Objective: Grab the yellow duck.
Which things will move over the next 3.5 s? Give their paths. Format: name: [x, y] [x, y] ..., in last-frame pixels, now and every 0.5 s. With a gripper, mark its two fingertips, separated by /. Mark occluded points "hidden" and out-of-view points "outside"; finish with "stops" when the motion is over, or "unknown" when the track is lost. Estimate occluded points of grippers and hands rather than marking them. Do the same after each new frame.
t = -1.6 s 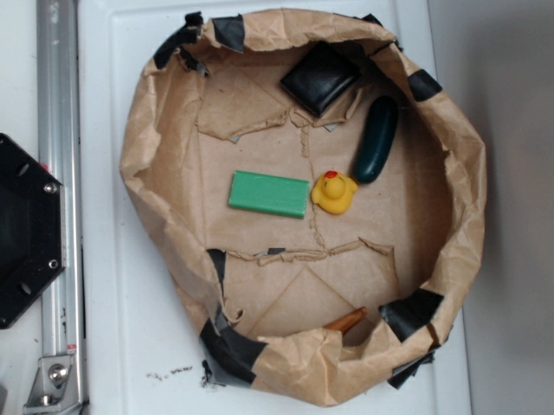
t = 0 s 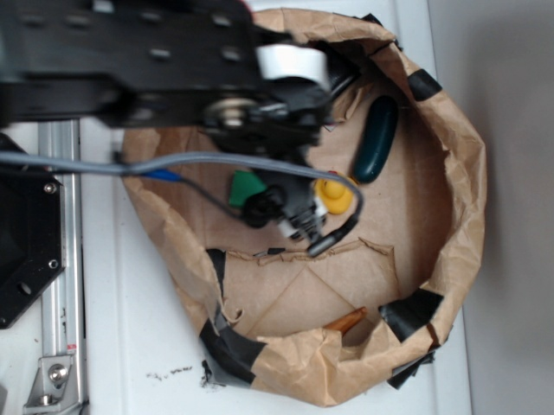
black robot gripper: [287, 212]/[292, 121] [313, 211]/[317, 124] [338, 211]/[343, 127] [348, 220]/[353, 138] [344, 237]/[349, 154] [334, 253]/[340, 169] [330, 244]/[336, 179] [327, 220]/[331, 184]

